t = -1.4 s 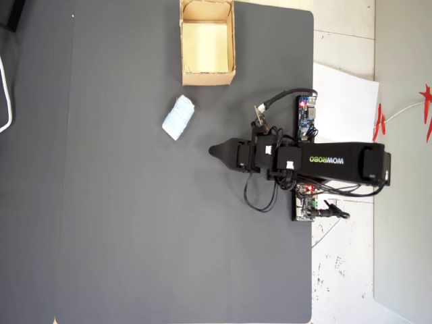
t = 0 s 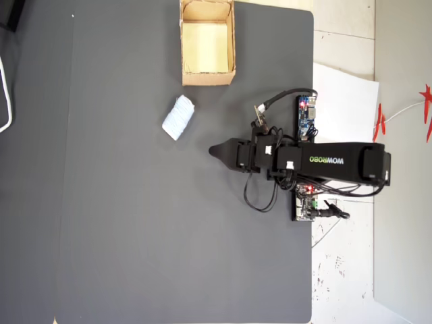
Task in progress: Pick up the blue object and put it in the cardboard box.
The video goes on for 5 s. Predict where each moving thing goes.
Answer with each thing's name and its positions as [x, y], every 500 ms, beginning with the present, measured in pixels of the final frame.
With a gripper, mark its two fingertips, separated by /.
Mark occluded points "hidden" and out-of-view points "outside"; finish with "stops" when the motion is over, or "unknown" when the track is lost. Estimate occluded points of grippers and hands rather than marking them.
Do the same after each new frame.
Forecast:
light blue spool of twine: [178, 117] [178, 117] [178, 117] [178, 117] [178, 117] [178, 117] [178, 117] [177, 117] [175, 116] [175, 122] [184, 92]
gripper: [215, 152]/[225, 155] [215, 152]/[225, 155] [215, 153]/[224, 156] [214, 160]/[224, 161] [202, 159]/[212, 159] [178, 138]/[191, 144] [174, 117]/[188, 128] [172, 114]/[183, 123] [170, 114]/[178, 121] [170, 119]/[177, 126] [183, 85]/[187, 94]

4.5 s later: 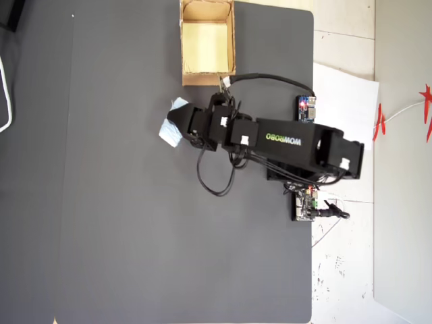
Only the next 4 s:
light blue spool of twine: [175, 122] [184, 92] [206, 55] [209, 31] stops
gripper: [170, 119]/[177, 126] [183, 85]/[187, 94] [210, 40]/[211, 53] [213, 37]/[215, 57] [199, 74]/[205, 88] [202, 134]/[211, 140] [213, 156]/[223, 159] stops

